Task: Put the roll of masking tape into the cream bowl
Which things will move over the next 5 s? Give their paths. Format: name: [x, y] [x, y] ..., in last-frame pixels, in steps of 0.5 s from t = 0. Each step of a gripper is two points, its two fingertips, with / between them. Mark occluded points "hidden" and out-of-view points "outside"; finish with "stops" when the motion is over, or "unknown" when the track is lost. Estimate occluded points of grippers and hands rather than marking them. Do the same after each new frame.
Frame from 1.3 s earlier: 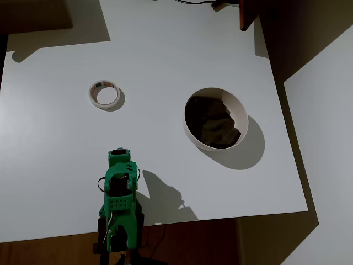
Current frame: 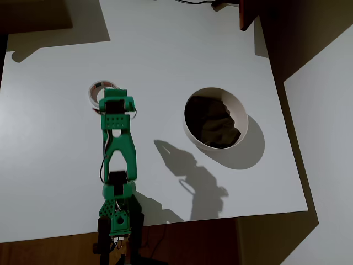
gripper: [117, 103]/[117, 103] [115, 95]/[115, 95] [97, 98]/[97, 98] [108, 98]/[107, 91] [107, 102]/[106, 90] [105, 104]/[105, 92] [105, 103]/[104, 92] [105, 103]/[104, 91] [104, 103]/[103, 91] [103, 106]/[103, 94] [98, 110]/[98, 101]

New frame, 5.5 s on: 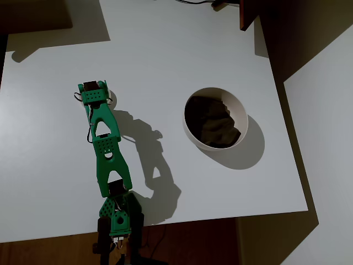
roll of masking tape: [97, 96] [97, 88] [100, 77] [125, 56] [184, 60] [215, 73] [227, 84] [233, 93] [238, 103] [241, 112] [234, 114]
gripper: [97, 109]/[97, 107] [98, 108]/[98, 106] [101, 91]/[101, 89] [124, 74]/[124, 71] [180, 75]/[182, 73] [206, 85]/[208, 83] [217, 92]/[219, 91] [224, 103]/[225, 102] [236, 120]/[238, 119] [228, 114]/[230, 112] [221, 121]/[223, 120]

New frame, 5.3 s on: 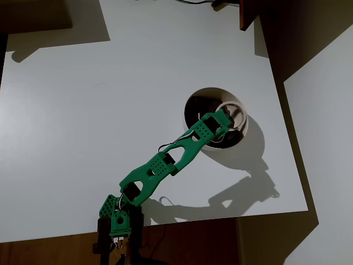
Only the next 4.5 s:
roll of masking tape: [231, 116] [224, 119] stops
gripper: [221, 121]/[229, 116] [222, 120]/[224, 119] [226, 106]/[226, 106] [173, 82]/[173, 82] [119, 93]/[119, 93] [114, 118]/[114, 118] [118, 134]/[118, 134] [118, 145]/[118, 145] [117, 149]/[117, 149] [118, 149]/[118, 147]

